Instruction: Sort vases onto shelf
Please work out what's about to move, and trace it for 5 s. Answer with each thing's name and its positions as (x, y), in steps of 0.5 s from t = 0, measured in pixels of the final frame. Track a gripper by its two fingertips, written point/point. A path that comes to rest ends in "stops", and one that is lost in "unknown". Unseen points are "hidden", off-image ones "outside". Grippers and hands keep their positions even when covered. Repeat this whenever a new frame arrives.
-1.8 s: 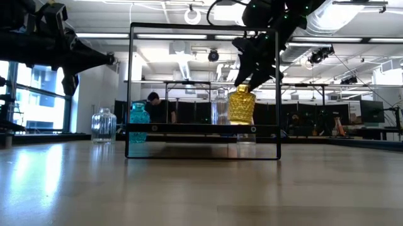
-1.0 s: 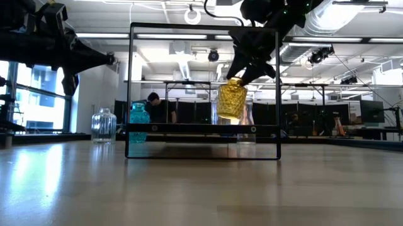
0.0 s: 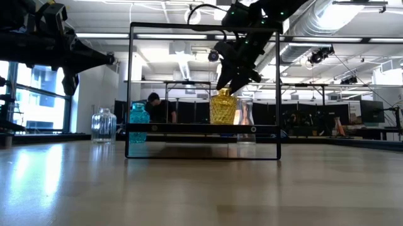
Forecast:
robot's left gripper: (110, 61)/(110, 61) (110, 61)/(110, 61) (110, 61)/(110, 61) (110, 61)/(110, 61) (110, 61)/(110, 61) (110, 61)/(110, 61) (110, 61)/(110, 61) (110, 61)/(110, 61) (109, 59)/(109, 59) (107, 60)/(107, 59) (106, 41)/(106, 41)
robot's right gripper: (218, 90)/(224, 94) (215, 94)/(221, 97) (218, 96)/(224, 99) (220, 97)/(226, 100) (220, 98)/(229, 102) (217, 97)/(227, 101) (218, 92)/(227, 96) (222, 65)/(232, 71) (242, 3)/(252, 16) (299, 6)/(309, 21) (320, 15)/(332, 25)

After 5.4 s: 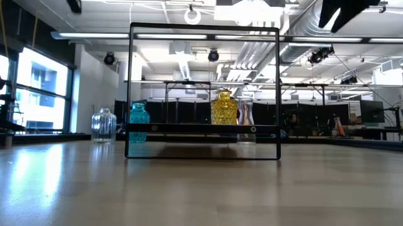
robot's left gripper: outside outside outside (123, 7)/(127, 5) (132, 18)/(134, 21) (144, 46)/(148, 45) (125, 52)/(130, 47) (99, 79)/(105, 75) (97, 90)/(104, 86) (99, 101)/(106, 98) (104, 101)/(115, 99)
robot's right gripper: (321, 30)/(332, 34) (333, 69)/(346, 75) (332, 70)/(345, 76) (329, 69)/(342, 75) (328, 68)/(340, 75) (328, 68)/(340, 75) (328, 68)/(340, 75) (331, 68)/(342, 74) (342, 67)/(353, 73) (343, 65)/(355, 71) (343, 65)/(358, 73)

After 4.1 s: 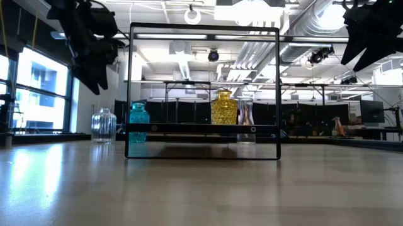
short clear ribbed glass vase: (104, 126) (104, 126) (104, 126) (104, 126) (104, 126) (104, 126) (105, 125) (106, 124) (108, 125) (114, 125) (115, 126)
robot's left gripper: (99, 94)/(106, 89) (100, 102)/(107, 100) (103, 101)/(114, 99) (97, 105)/(107, 104) (104, 106)/(113, 104) (103, 107)/(111, 105) (100, 107)/(111, 105) (99, 108)/(109, 106) (102, 107)/(111, 106) (114, 93)/(123, 92) (111, 104)/(121, 102)

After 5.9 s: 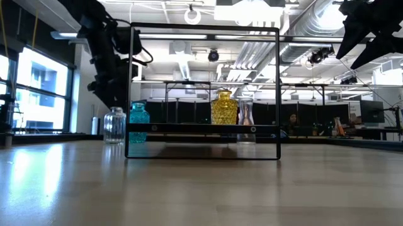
short clear ribbed glass vase: (115, 126) (116, 126) (116, 126) (122, 112) (143, 103) (166, 99) (180, 108) (186, 110) (189, 111) stops
robot's left gripper: (115, 111)/(125, 109) (116, 112)/(123, 110) (115, 111)/(121, 110) (117, 99)/(122, 96) (140, 75)/(145, 71) (162, 84)/(167, 81) (176, 95)/(181, 92) (180, 97)/(185, 94) (185, 98)/(189, 95) (185, 93)/(189, 91) (186, 101)/(191, 98)

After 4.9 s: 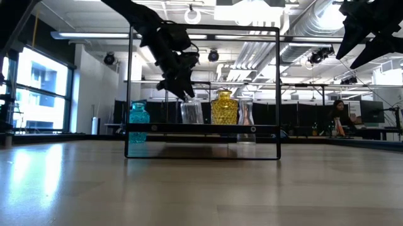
robot's left gripper: (186, 101)/(191, 99) (182, 99)/(187, 97) (183, 99)/(188, 95) (183, 96)/(190, 93) (183, 80)/(188, 76) (174, 75)/(174, 75) (174, 77)/(174, 77) (161, 71)/(161, 71) (163, 96)/(163, 96) (168, 106)/(168, 106) (173, 108)/(173, 108)

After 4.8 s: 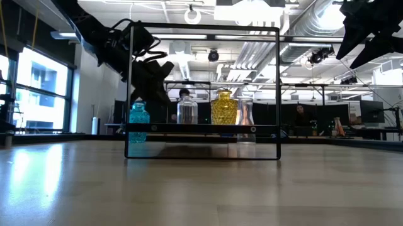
short clear ribbed glass vase: (187, 111) (187, 111) (187, 111) (193, 111) (193, 111) (193, 111) (193, 111) (193, 111) (193, 111) (193, 111) (197, 111)
robot's left gripper: (172, 106)/(172, 106) (175, 107)/(175, 107) (179, 100)/(179, 100) (184, 108)/(184, 108) (181, 109)/(181, 109) (182, 109)/(182, 109) (184, 107)/(184, 107) (185, 107)/(185, 107) (187, 105)/(187, 105) (180, 109)/(180, 109) (188, 108)/(188, 108)

